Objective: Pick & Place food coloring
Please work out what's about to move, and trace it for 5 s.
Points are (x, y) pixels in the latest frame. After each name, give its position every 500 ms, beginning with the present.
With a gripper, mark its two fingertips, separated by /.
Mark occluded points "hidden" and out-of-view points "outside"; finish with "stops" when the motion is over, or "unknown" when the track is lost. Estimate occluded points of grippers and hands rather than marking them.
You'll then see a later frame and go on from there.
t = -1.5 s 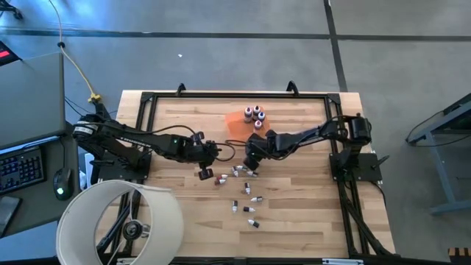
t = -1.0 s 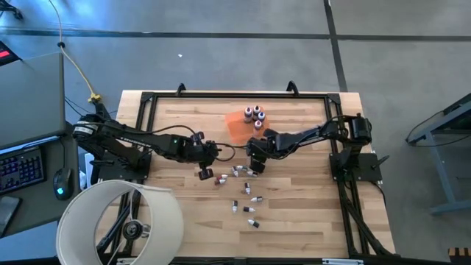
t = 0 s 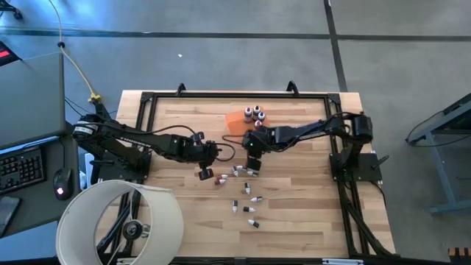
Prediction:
small green food coloring bottle: (252, 174) (252, 174) (252, 174) hidden hidden hidden (251, 175) (251, 174) hidden hidden (239, 129)
robot's left gripper: (213, 154)/(214, 158) (215, 155)/(216, 159) (215, 155)/(216, 159) (216, 164)/(217, 168) (219, 172)/(219, 179) (220, 171)/(220, 179) (221, 171)/(221, 178) (220, 168)/(220, 175) stops
robot's right gripper: (248, 151)/(249, 149) (237, 123)/(238, 121) (236, 125)/(237, 120) (238, 152)/(238, 145) (253, 177)/(253, 170) (254, 180)/(254, 173) (252, 176)/(253, 171) (246, 174)/(246, 171) (237, 125)/(238, 122) (236, 125)/(237, 121) (240, 128)/(241, 120)

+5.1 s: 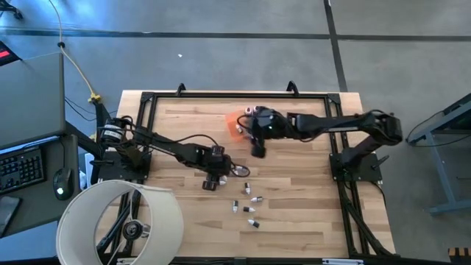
small brown food coloring bottle: (222, 177) hidden hidden hidden hidden hidden hidden (232, 125) stops
small dark food coloring bottle: (257, 199) (257, 199) (257, 199) (257, 199) (257, 199) (257, 199) (257, 199) (257, 199) (258, 199) (259, 199) (252, 164)
robot's left gripper: (223, 167)/(222, 175) (227, 171)/(224, 178) (229, 175)/(227, 179) (247, 140)/(247, 144) (238, 121)/(240, 124) (237, 122)/(240, 128) (237, 118)/(240, 126) (222, 125)/(226, 134) (219, 134)/(222, 142) (222, 138)/(225, 146) (222, 138)/(225, 146)
robot's right gripper: (244, 136)/(245, 129) (269, 163)/(269, 157) (276, 166)/(276, 160) (276, 166)/(277, 160) (275, 165)/(276, 160) (267, 163)/(268, 157) (261, 187)/(259, 181) (257, 200)/(256, 194) (257, 205)/(255, 198) (256, 203)/(255, 197) (247, 183)/(247, 179)

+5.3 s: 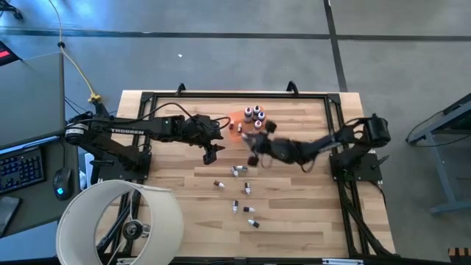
small dark food coloring bottle: (246, 136) hidden hidden (237, 126) (237, 126) (237, 126) (237, 126) (237, 126) hidden hidden hidden
robot's left gripper: (224, 138)/(225, 147) (221, 139)/(223, 148) (217, 141)/(219, 150) (217, 150)/(217, 158) (217, 176)/(214, 185) (223, 178)/(221, 187) (223, 177)/(221, 186) (222, 176)/(222, 182) (232, 171)/(233, 173) (249, 125)/(250, 127) (245, 119)/(248, 122)
robot's right gripper: (243, 138)/(244, 135) (237, 128)/(239, 125) (237, 131)/(238, 127) (236, 131)/(239, 124) (250, 146)/(252, 139) (252, 157)/(254, 150) (249, 152)/(250, 144) (261, 146)/(262, 139) (281, 151)/(281, 144) (291, 125)/(294, 117) (290, 125)/(293, 118)

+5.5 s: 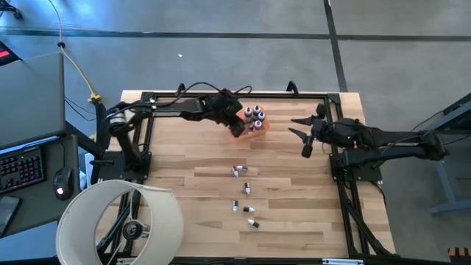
small dark food coloring bottle: (241, 169) (241, 169) (241, 169) (241, 160) (240, 140) (239, 127) hidden hidden (243, 125) stops
robot's left gripper: (244, 122)/(246, 125) (228, 130)/(229, 132) (207, 131)/(209, 134) (211, 137)/(212, 139) (212, 138)/(214, 141) (212, 140)/(214, 142) (208, 144)/(210, 146) (226, 161)/(226, 165) (236, 171)/(233, 179) (237, 163)/(233, 170) (238, 165)/(234, 171)
robot's right gripper: (289, 128)/(291, 121) (259, 147)/(259, 139) (246, 163)/(246, 157) (241, 170)/(242, 164) (240, 166)/(241, 163) (237, 127)/(239, 124) (235, 122)/(237, 116) (246, 133)/(247, 125) (265, 136)/(266, 129) stops

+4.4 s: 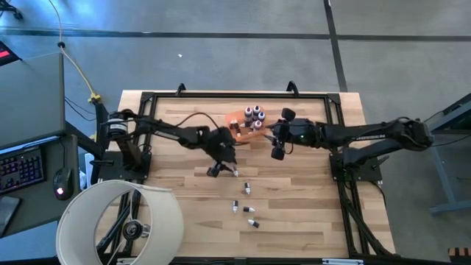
small dark food coloring bottle: (235, 172) (235, 172) (236, 167) (240, 165) (246, 159) (247, 141) (244, 125) (245, 129) stops
robot's left gripper: (237, 164)/(233, 171) (238, 164)/(233, 171) (239, 165)/(235, 172) (238, 166)/(237, 169) (250, 161)/(249, 163) (245, 139)/(245, 143) (240, 120)/(241, 123) (238, 121)/(240, 126) (220, 121)/(223, 129) (210, 146)/(210, 154) (211, 158)/(210, 166)
robot's right gripper: (262, 135)/(264, 128) (263, 133)/(265, 127) (263, 133)/(265, 127) (263, 134)/(266, 127) (263, 132)/(265, 126) (270, 121)/(273, 114) (272, 121)/(275, 114) (272, 121)/(275, 114) (265, 132)/(267, 125) (249, 173)/(246, 166) (247, 193)/(243, 188)

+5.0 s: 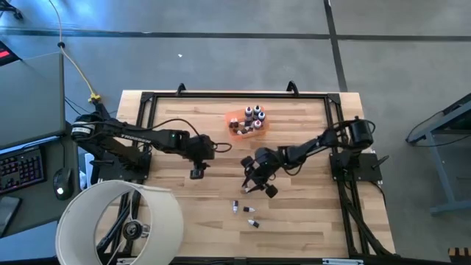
small dark food coloring bottle: (247, 188) (247, 188) (244, 182) (239, 157) hidden (239, 127) (239, 127) (239, 127) (239, 127) hidden hidden
small black food coloring bottle: (249, 209) (249, 209) (249, 209) (249, 209) (249, 209) (249, 209) (249, 209) (249, 209) (247, 198) (242, 170) (236, 142)
robot's left gripper: (211, 158)/(210, 166) (212, 161)/(211, 169) (211, 161)/(211, 169) (216, 160)/(215, 168) (218, 162)/(218, 170) stops
robot's right gripper: (247, 193)/(243, 188) (249, 193)/(244, 188) (246, 190)/(244, 187) (236, 136)/(238, 133) (239, 121)/(241, 117) (237, 146)/(238, 138) (246, 199)/(244, 192) (251, 206)/(248, 199) (248, 209)/(247, 202) (247, 205)/(247, 200) (239, 145)/(241, 141)

